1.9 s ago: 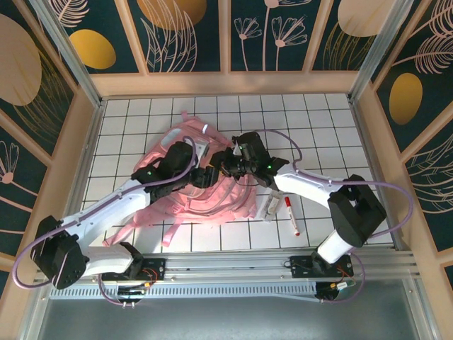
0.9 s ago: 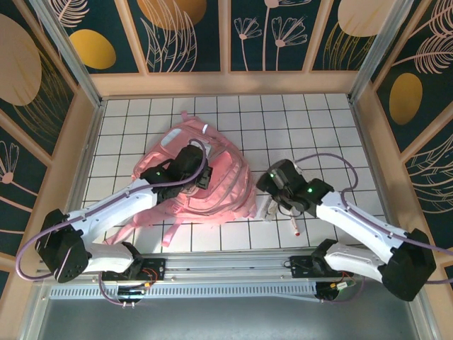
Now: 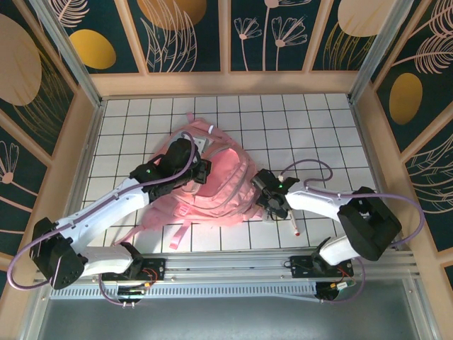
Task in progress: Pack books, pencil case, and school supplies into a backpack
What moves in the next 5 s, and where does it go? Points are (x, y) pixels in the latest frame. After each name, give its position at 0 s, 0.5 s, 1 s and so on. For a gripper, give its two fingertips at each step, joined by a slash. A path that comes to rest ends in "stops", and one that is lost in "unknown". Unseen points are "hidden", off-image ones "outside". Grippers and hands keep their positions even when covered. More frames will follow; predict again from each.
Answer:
white and grey stapler: (270, 205) (270, 201) (238, 185) (213, 172) hidden hidden hidden hidden hidden hidden hidden
red and white marker: (292, 216) (292, 216) (292, 216) (292, 216) (292, 216) (292, 216) (292, 216) (293, 216) (294, 216) (286, 204) (240, 175)
robot's left gripper: (208, 163)/(208, 163) (208, 161)/(208, 161) (214, 164)/(214, 164) (210, 157)/(210, 157) (215, 157)/(215, 157) (220, 163)/(220, 163) (214, 157)/(214, 157) stops
robot's right gripper: (262, 201)/(275, 207) (267, 193)/(276, 198) (231, 167)/(239, 173) (207, 159)/(219, 168) (229, 155)/(233, 160) (220, 173)/(220, 173) (230, 164)/(238, 169) (287, 208)/(305, 219) (290, 216)/(297, 220) (284, 209)/(286, 210) (230, 166)/(231, 168)

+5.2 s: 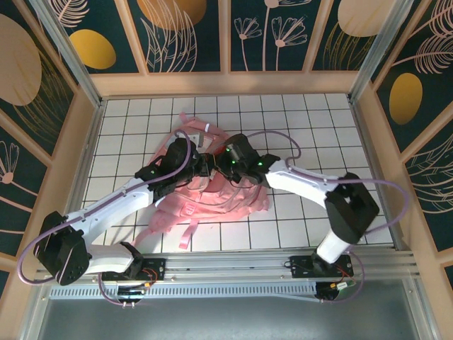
pink backpack: (206, 176) (205, 176) (202, 172) (201, 170) (202, 170) (202, 170) (202, 168) (209, 166) stops
robot's left gripper: (212, 158)/(212, 158) (210, 156)/(223, 157) (186, 175)/(194, 197) (192, 183)/(193, 195) (200, 175)/(201, 190) (203, 180)/(203, 194) (206, 188)/(206, 188) (210, 183)/(210, 183) (210, 172)/(212, 187) (213, 173)/(214, 184) (214, 168)/(216, 180)
robot's right gripper: (211, 163)/(217, 167) (227, 169)/(238, 175) (240, 185)/(255, 190) (237, 181)/(251, 187) (236, 182)/(249, 188) (236, 182)/(249, 188) (234, 181)/(248, 187) (231, 172)/(233, 173) (232, 159)/(232, 159) stops

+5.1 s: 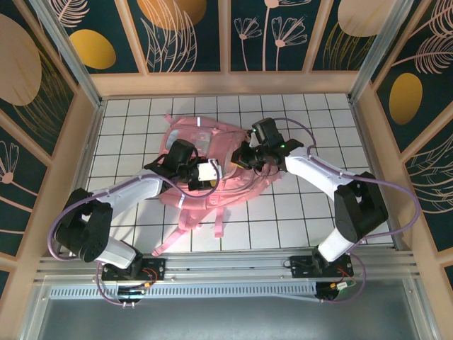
pink backpack: (211, 164) (212, 163) (212, 162) (214, 165) (216, 166) (213, 167) (212, 168) (217, 166) (220, 170) (220, 171) (216, 170)
robot's left gripper: (214, 168)/(216, 181) (216, 176)/(216, 177) (219, 173)/(219, 173) (223, 177)/(223, 178) (224, 177)/(224, 177) (222, 177)/(222, 177) (209, 178)/(209, 178) (197, 161)/(195, 171) (209, 165)/(209, 191) (211, 185)/(211, 185) (208, 182)/(208, 182)
robot's right gripper: (230, 159)/(231, 160) (231, 162)/(237, 165) (228, 176)/(236, 177) (224, 177)/(233, 176) (237, 177)/(241, 177) (241, 175)/(241, 175) (244, 173)/(244, 173) (215, 189)/(215, 189) (210, 192)/(210, 192) (214, 191)/(214, 191) (239, 184)/(239, 183)

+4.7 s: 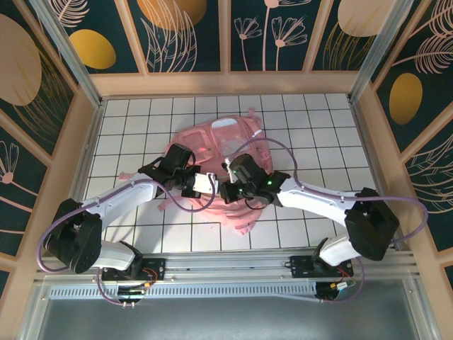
pink backpack: (219, 171) (214, 169) (211, 169) (211, 169) (209, 172) (207, 178) stops
robot's left gripper: (211, 184)/(211, 184) (203, 179)/(203, 180) (212, 170)/(210, 190) (217, 179)/(217, 179) (215, 187)/(215, 187) (211, 188)/(211, 188) (172, 138)/(196, 157) (120, 177)/(146, 173) (127, 156)/(153, 155) (127, 153)/(153, 152) (123, 156)/(148, 153)
robot's right gripper: (220, 189)/(220, 189) (247, 178)/(247, 178) (238, 182)/(238, 182) (234, 184)/(234, 184) (249, 175)/(249, 175) (245, 164)/(246, 163) (290, 142)/(316, 143) (303, 166)/(330, 167) (308, 156)/(333, 159) (311, 150)/(336, 154) (310, 151)/(335, 154)

